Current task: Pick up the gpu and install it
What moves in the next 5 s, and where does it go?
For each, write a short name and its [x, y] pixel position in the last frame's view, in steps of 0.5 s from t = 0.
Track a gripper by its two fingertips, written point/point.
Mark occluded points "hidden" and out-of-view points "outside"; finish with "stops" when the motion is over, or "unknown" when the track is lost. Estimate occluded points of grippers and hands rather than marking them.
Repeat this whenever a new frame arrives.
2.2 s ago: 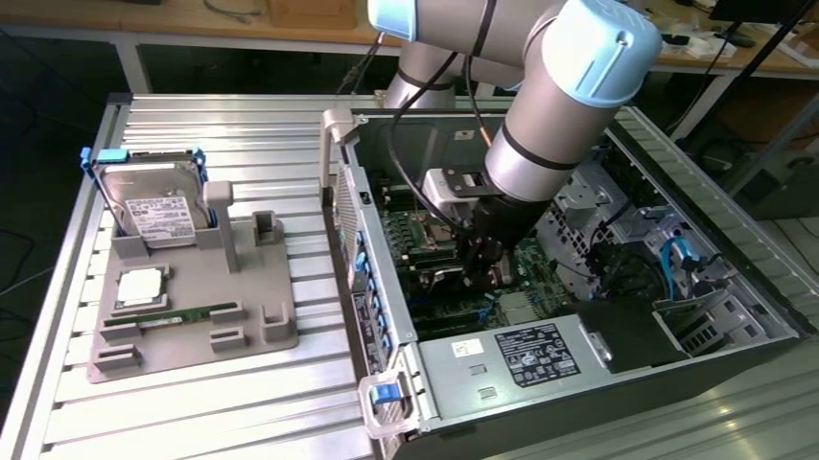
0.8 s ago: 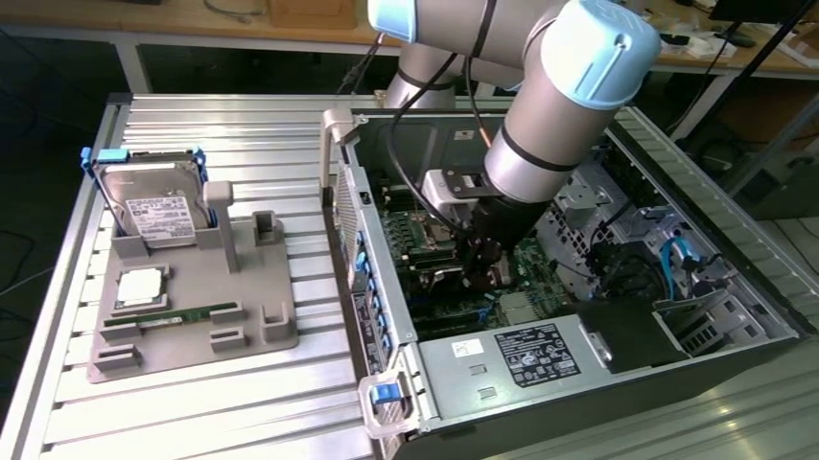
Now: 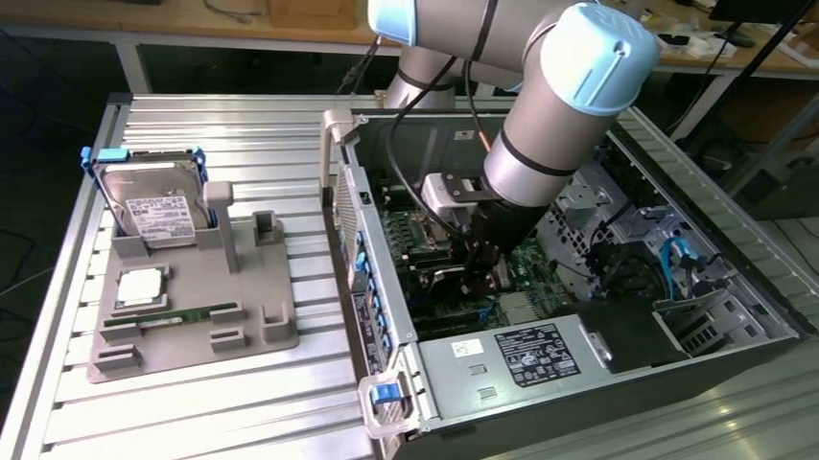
gripper: [455, 268]/[462, 290] [455, 268]/[462, 290] [455, 267]/[462, 289] [457, 259]/[465, 281] [459, 254]/[467, 276] [460, 251]/[468, 273] [461, 249]/[469, 270] [462, 244]/[471, 266] [464, 250]/[468, 261] stops

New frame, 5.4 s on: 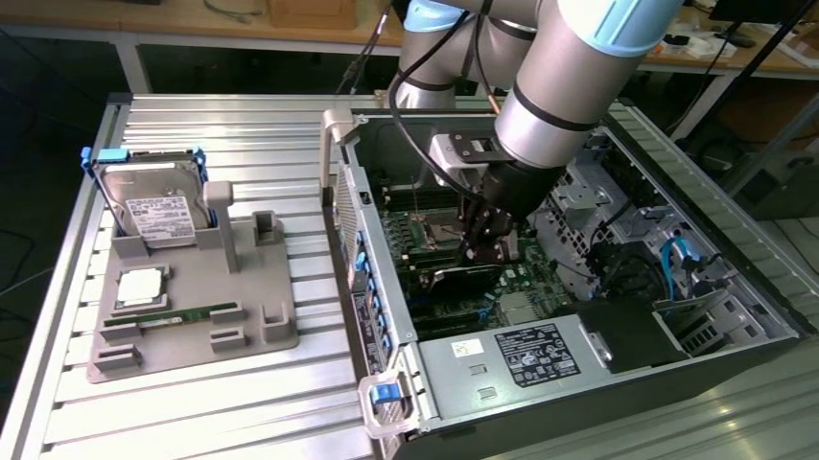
gripper: [466, 255]/[466, 255] [465, 255]/[466, 255] [454, 257]/[455, 257] [438, 259]/[438, 260] [420, 262]/[420, 263] [407, 264]/[407, 265] stops

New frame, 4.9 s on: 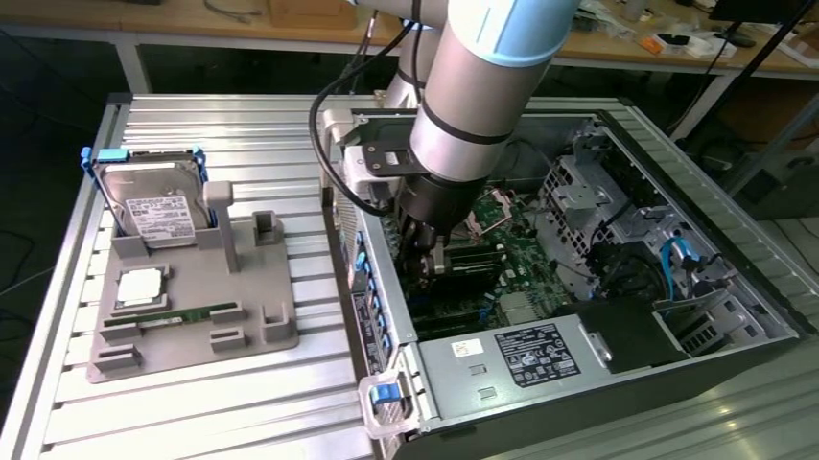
gripper: [404, 270]/[404, 271] [406, 265]/[406, 265] [407, 259]/[407, 260] [407, 258]/[407, 258] [402, 257]/[403, 258] [402, 252]/[403, 253] [398, 252]/[398, 252] [396, 247]/[397, 248] [389, 248]/[390, 248] stops

